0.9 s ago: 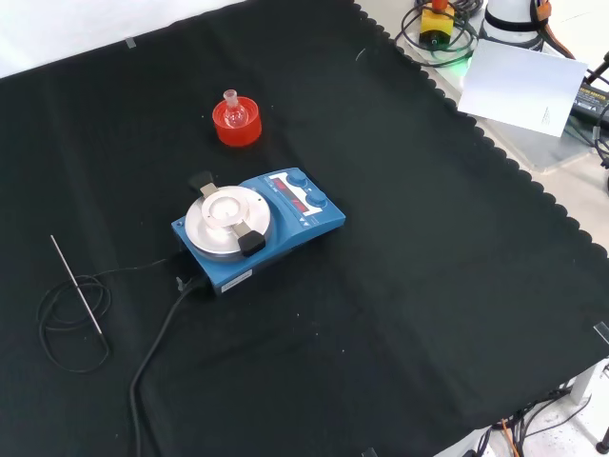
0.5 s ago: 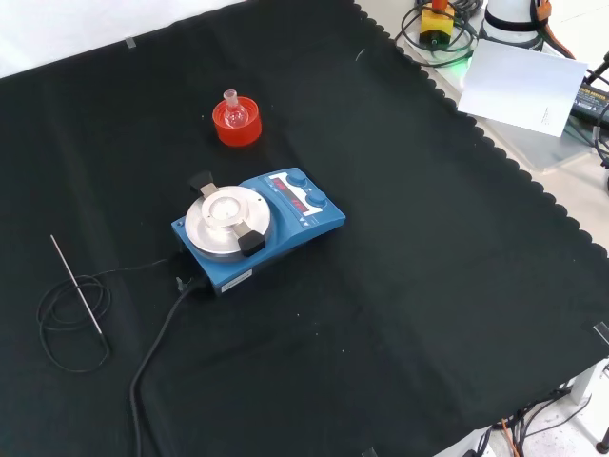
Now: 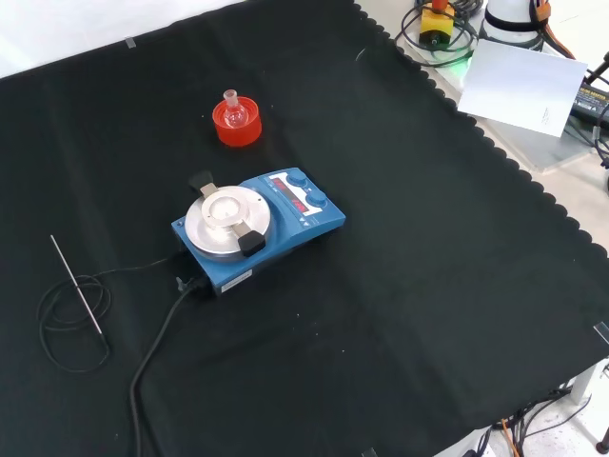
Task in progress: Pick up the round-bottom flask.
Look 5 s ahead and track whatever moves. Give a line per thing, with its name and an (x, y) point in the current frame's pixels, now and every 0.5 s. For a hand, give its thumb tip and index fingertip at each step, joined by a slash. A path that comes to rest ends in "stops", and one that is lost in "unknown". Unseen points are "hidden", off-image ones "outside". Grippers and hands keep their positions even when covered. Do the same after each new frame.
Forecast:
white five-fingered robot hand: outside outside outside (259, 15)/(207, 4) (247, 49)/(197, 36) (246, 55)/(195, 40) (253, 84)/(206, 71) (252, 96)/(207, 86) (251, 99)/(207, 89) (248, 102)/(207, 92) (245, 104)/(207, 96)

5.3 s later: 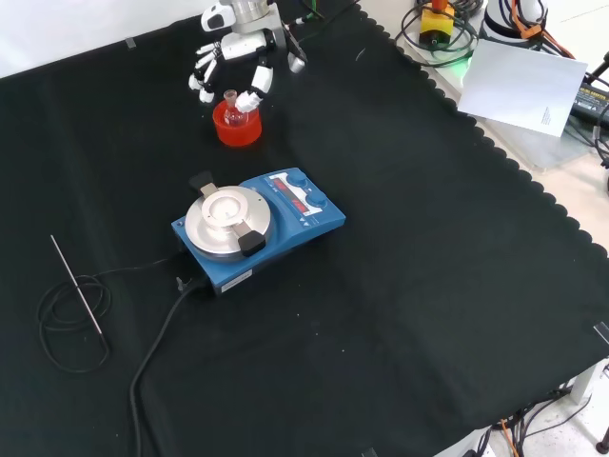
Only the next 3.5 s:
white five-fingered robot hand: (243, 106)/(207, 98) (243, 108)/(212, 99) (241, 104)/(212, 94) (242, 102)/(215, 93) (243, 102)/(220, 93) stops

